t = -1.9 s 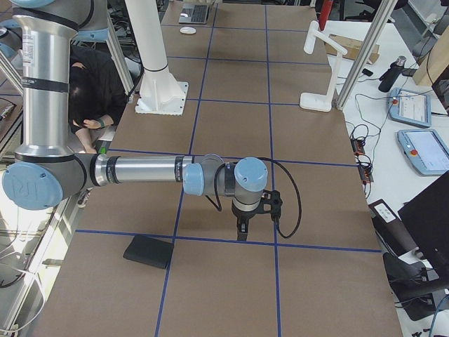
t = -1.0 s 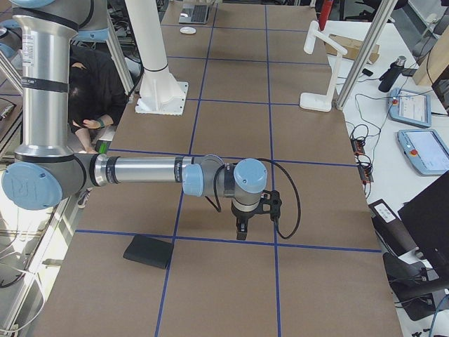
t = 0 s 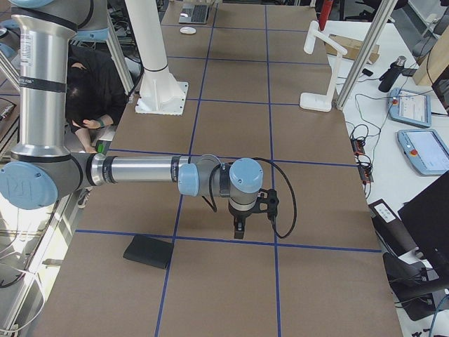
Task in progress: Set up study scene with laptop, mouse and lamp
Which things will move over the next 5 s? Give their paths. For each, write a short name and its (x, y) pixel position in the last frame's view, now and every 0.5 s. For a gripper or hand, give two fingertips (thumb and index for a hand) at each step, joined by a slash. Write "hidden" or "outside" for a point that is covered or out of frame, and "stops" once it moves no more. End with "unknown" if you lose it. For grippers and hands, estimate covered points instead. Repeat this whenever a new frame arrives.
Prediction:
grey laptop: (196, 11) (196, 11) (196, 11) (196, 11) (196, 11) (196, 11) (196, 11) (196, 11) (197, 11) (204, 9) (211, 7)
robot's right gripper: (239, 208)/(238, 233) (240, 204)/(239, 229) (239, 205)/(239, 230) (241, 202)/(242, 226) (246, 200)/(243, 224) (250, 192)/(247, 215) (252, 189)/(250, 212) stops

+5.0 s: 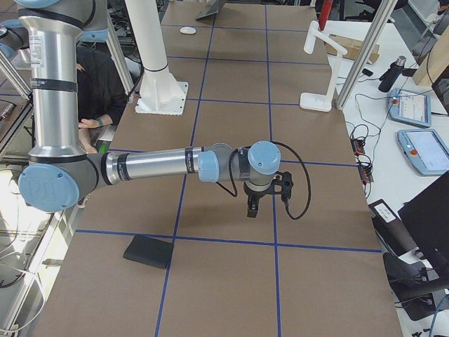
grey laptop: (211, 7) (227, 9) (239, 24) (252, 41) (248, 48) (244, 55) (242, 62) (248, 66) (254, 70) (258, 73) (261, 75)
robot's left gripper: outside outside outside (268, 0)/(269, 1) (264, 12)/(265, 12) (257, 23)/(258, 23) (261, 33)/(261, 33) (268, 39)/(269, 39) (273, 44)/(274, 44) (277, 48)/(278, 48) (281, 52)/(282, 52)

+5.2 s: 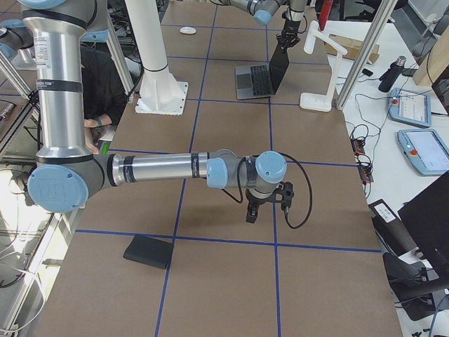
hand on the right: (86, 120)/(77, 123) (86, 120)/(77, 123) (87, 120)/(78, 123) (87, 119)/(78, 122) (85, 118)/(74, 121) (84, 118)/(71, 119) stops
robot's left gripper: (282, 53)/(283, 53) (281, 55)/(283, 56) (277, 50)/(291, 51) (271, 29)/(287, 30) (262, 17)/(275, 20) (256, 15)/(264, 21) stops
robot's right gripper: (253, 194)/(249, 217) (252, 194)/(249, 217) (255, 192)/(251, 215) (257, 185)/(255, 207) (237, 194)/(237, 216) (208, 201)/(209, 224) (189, 223)/(195, 245) (180, 232)/(188, 253) (169, 237)/(176, 258) (162, 240)/(169, 262) (159, 242)/(167, 264)

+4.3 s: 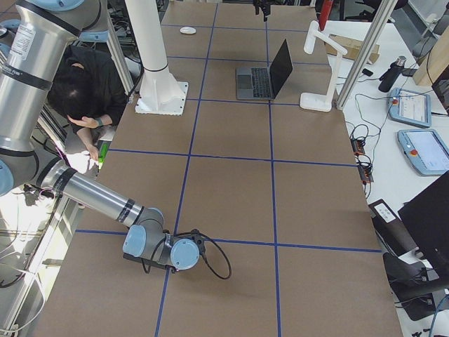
black mouse pad: (149, 251) hidden hidden hidden hidden hidden (164, 220) (187, 187) (199, 165) (212, 143) (221, 135)
robot's right gripper: (163, 239)/(171, 261) (161, 241)/(168, 263) (158, 242)/(165, 264) (157, 243)/(163, 264) (158, 247)/(160, 257) (163, 241)/(163, 242) (175, 204)/(175, 204) (192, 177)/(192, 177) (211, 153)/(211, 153) (217, 131)/(217, 131) (224, 120)/(224, 120)

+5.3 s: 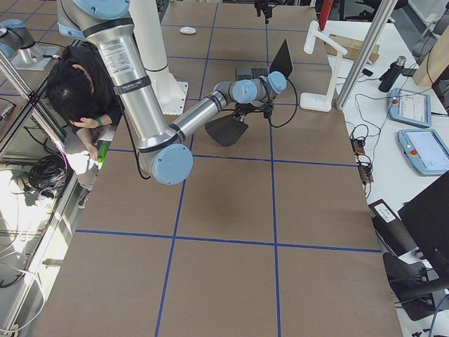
black mouse pad: (226, 130) (233, 133) (235, 129) (236, 125) (237, 121) (237, 119) stops
robot's left gripper: (258, 17)/(265, 23) (258, 17)/(266, 24) (258, 17)/(266, 24) (258, 18)/(266, 24) (258, 18)/(266, 25) (258, 18)/(266, 25) (259, 18)/(266, 25) (259, 18)/(266, 25) (259, 19)/(266, 26) (258, 20)/(264, 27) (246, 15)/(250, 22)
robot's right gripper: (230, 117)/(230, 118) (239, 120)/(239, 120) (244, 115)/(244, 116) (245, 112)/(245, 112) (246, 111)/(246, 111) (248, 107)/(248, 107) (250, 108)/(250, 108) (254, 100)/(253, 108) (265, 92)/(264, 107) (275, 98)/(274, 113) (277, 122)/(275, 138)

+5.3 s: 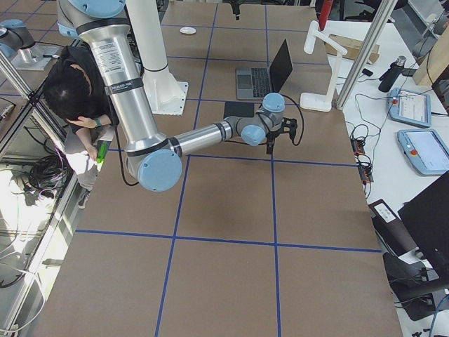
robot's left gripper: (234, 14)/(237, 20) (218, 17)/(220, 22) (208, 22)/(209, 28) (199, 24)/(199, 31) (194, 23)/(193, 31) (192, 24)/(190, 31) (192, 25)/(189, 31) (190, 27)/(188, 33) (189, 27)/(186, 33) stops
robot's right gripper: (271, 136)/(270, 152) (263, 149)/(263, 165) stops

